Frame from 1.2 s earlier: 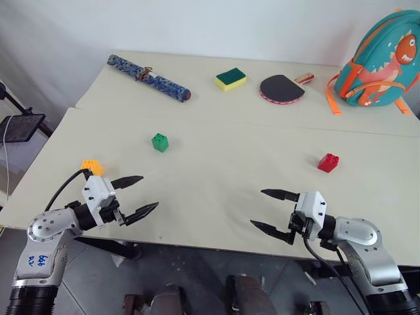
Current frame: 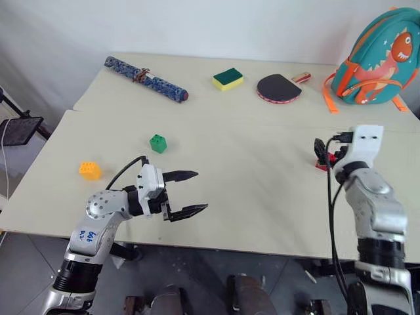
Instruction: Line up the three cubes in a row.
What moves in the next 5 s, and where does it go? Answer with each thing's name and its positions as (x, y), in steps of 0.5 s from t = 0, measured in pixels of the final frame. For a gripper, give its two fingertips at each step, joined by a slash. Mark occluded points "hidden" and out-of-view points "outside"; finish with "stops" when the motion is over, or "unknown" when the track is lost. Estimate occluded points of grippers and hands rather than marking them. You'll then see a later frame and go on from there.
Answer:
red cube block: (325, 162) (313, 153) (267, 175) (240, 191) (240, 191) (242, 192) (244, 192) (246, 192) (245, 192) stops
green cube block: (157, 144) (154, 144) (154, 143) (154, 143) (155, 143) (157, 143) (160, 142) (185, 151) (207, 181) (207, 188) (209, 188)
left gripper: (198, 173)/(209, 205) (193, 177)/(203, 208) (184, 185)/(195, 216) (166, 183)/(180, 211) (157, 169)/(173, 190) (156, 152)/(173, 166) (154, 136)/(173, 143) (182, 141)/(192, 150) (210, 171)/(212, 184) (193, 166)/(196, 187) (128, 171)/(145, 182)
right gripper: (341, 146)/(317, 139) (319, 144)/(305, 146) (267, 167)/(260, 179) (235, 180)/(233, 201) (242, 175)/(239, 201) (258, 173)/(251, 201) (274, 171)/(262, 201) (277, 173)/(263, 203) (283, 178)/(268, 208) (278, 176)/(265, 208) (260, 175)/(251, 209)

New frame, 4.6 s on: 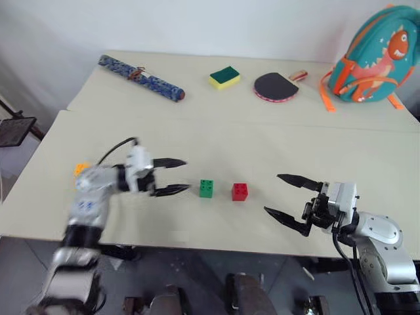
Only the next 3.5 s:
yellow cube block: (85, 172) (91, 169) (95, 167) (95, 166) (136, 181) (172, 186) stops
left gripper: (187, 163)/(191, 186) (113, 173)/(134, 181) (56, 176)/(89, 172) (77, 168)/(98, 165) (131, 179)/(139, 187) (169, 179)/(172, 194) (175, 175)/(176, 195) (163, 167)/(163, 191)
right gripper: (276, 175)/(264, 207) (255, 175)/(248, 210) (239, 175)/(235, 212) (241, 177)/(234, 213) (254, 179)/(247, 213) (274, 188)/(264, 222) (280, 191)/(270, 225) (280, 188)/(272, 222)

